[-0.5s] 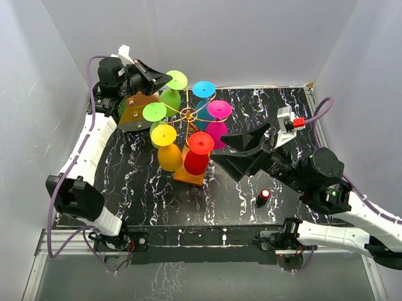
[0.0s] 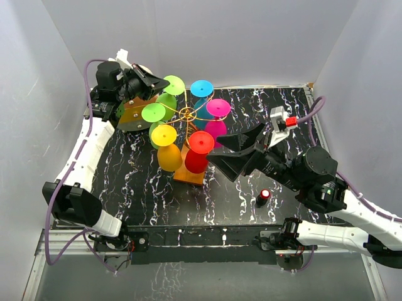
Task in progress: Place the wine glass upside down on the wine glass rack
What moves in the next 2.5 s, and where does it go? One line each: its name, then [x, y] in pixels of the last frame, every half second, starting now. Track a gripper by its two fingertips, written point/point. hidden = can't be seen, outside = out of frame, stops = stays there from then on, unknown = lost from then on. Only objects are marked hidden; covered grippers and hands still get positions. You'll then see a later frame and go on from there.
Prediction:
lime green wine glass: [168, 98] [171, 103] [174, 104] stops
robot's left gripper: [167, 83]/[168, 83] [164, 87]/[165, 86] [155, 93]/[167, 81] [130, 87]/[150, 75] [99, 129]/[124, 123] [89, 145]/[116, 139]
robot's right gripper: [207, 154]/[216, 138] [206, 154]/[215, 138] [207, 150]/[218, 136] [220, 146]/[238, 139] [255, 147]/[280, 145] [291, 137]/[316, 140]

